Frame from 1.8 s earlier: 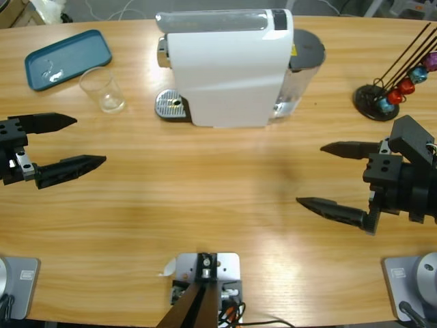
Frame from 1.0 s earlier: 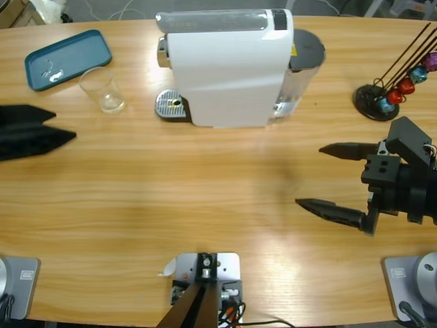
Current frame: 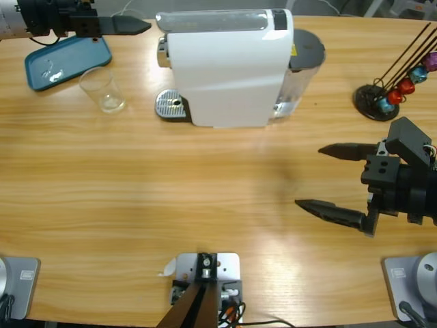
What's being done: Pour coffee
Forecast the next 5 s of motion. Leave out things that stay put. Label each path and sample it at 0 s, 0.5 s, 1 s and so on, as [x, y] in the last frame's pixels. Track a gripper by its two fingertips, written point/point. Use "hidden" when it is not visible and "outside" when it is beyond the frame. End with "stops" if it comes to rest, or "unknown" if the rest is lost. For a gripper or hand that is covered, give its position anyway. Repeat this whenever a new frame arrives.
silver coffee machine lever: [212, 21] [212, 21] [212, 20] [247, 10] [258, 7] stops
robot's left gripper: [135, 21]/outside [143, 14]/outside [146, 9]/[146, 9] [144, 5]/[144, 5] outside outside/[3, 89] outside/[18, 106] outside/[21, 107] stops
robot's right gripper: [317, 204]/[337, 154] [317, 204]/[337, 154] [317, 204]/[337, 154] [317, 204]/[337, 154] [317, 204]/[337, 154] [367, 134]/[413, 99] [431, 70]/outside outside [429, 62]/outside [429, 62]/outside [431, 64]/outside

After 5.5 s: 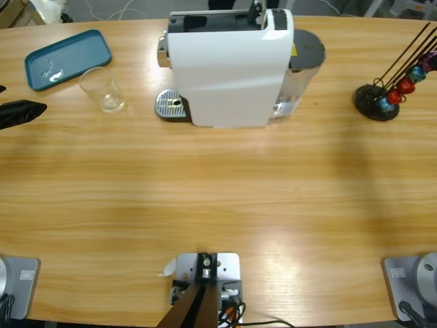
purple coffee capsule: [431, 61] [429, 62] [429, 62] [429, 61] [431, 59] [435, 57] hidden [358, 95] [176, 73] [175, 29] [180, 23]
robot's right gripper: outside [421, 59]/outside [423, 60]/outside outside outside outside outside [396, 95]/[396, 95] [199, 53]/[199, 53] [201, 16]/[201, 16] [195, 8]/[195, 8]

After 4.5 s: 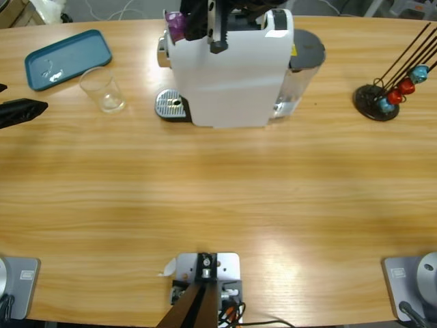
purple coffee capsule: [175, 26] [180, 23] [185, 19] hidden hidden hidden hidden hidden hidden hidden hidden
silver coffee machine lever: [258, 7] [258, 7] [258, 7] [258, 7] [258, 7] [258, 7] [258, 7] [258, 7] [257, 7] [252, 5] [244, 4]
robot's right gripper: [200, 16]/[200, 16] [196, 7]/[196, 7] [206, 8]/[206, 8] [203, 19]/[204, 3] [202, 24]/[205, 1] outside outside outside outside outside outside

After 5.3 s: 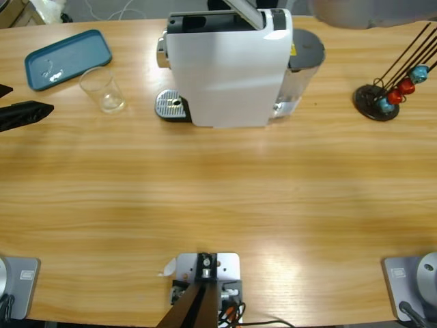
silver coffee machine lever: [236, 3] [221, 3] hidden hidden hidden hidden [212, 21] hidden [212, 21] stops
robot's left gripper: outside/[30, 109] outside/[31, 109] outside/[31, 109] outside/[31, 109] outside/[31, 109] outside/[31, 110] outside/[32, 111] [2, 94]/[45, 115] [36, 79]/[75, 90] [69, 72]/[104, 79] [77, 79]/[111, 85]
robot's right gripper: outside outside outside [174, 8]/[174, 8] [172, 23]/[172, 23] [164, 55]/[164, 55] [113, 89]/[113, 89] [221, 122]/[255, 63] [355, 167]/[382, 106] [364, 169]/[392, 112] [365, 165]/[394, 110]

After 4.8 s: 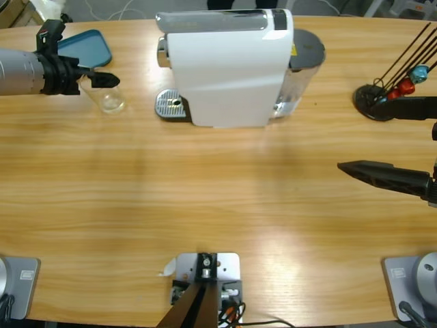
clear glass cup: [102, 90] [102, 90] [109, 91] [130, 89] [154, 82] [161, 87] [164, 92] stops
robot's left gripper: [75, 74]/[109, 81] [84, 81]/[114, 87] [102, 87]/[111, 90] [123, 82]/[131, 89] [146, 72]/[154, 79] [154, 70]/[176, 92] [152, 78]/[174, 100] [122, 70]/[141, 94] [116, 97]/[134, 122] [124, 97]/[144, 119] [133, 92]/[154, 113]
robot's right gripper: [365, 165]/[394, 110] [365, 165]/[394, 110] [365, 164]/[394, 109] [371, 164]/[399, 108] [376, 163]/[404, 108] [379, 161]/[407, 105] [379, 162]/[407, 106] [379, 162]/[407, 106] [380, 163]/[408, 107] [381, 163]/[409, 106] [385, 162]/[412, 105]

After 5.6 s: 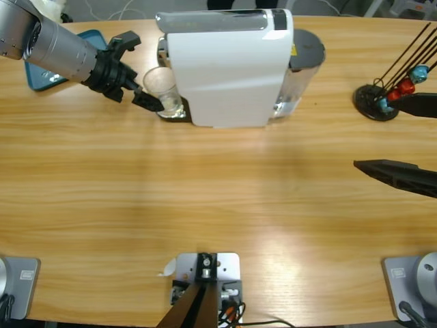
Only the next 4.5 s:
robot's left gripper: [133, 85]/[154, 105] [133, 85]/[154, 105] [133, 83]/[155, 103] [113, 101]/[136, 125] outside/[8, 116] [4, 97]/[42, 124] [6, 98]/[45, 123] stops
robot's right gripper: [384, 163]/[411, 107] [385, 163]/[413, 106] [389, 163]/[416, 105] [390, 160]/[417, 102] [391, 109]/[391, 109] outside outside [289, 1]/[289, 1] outside outside

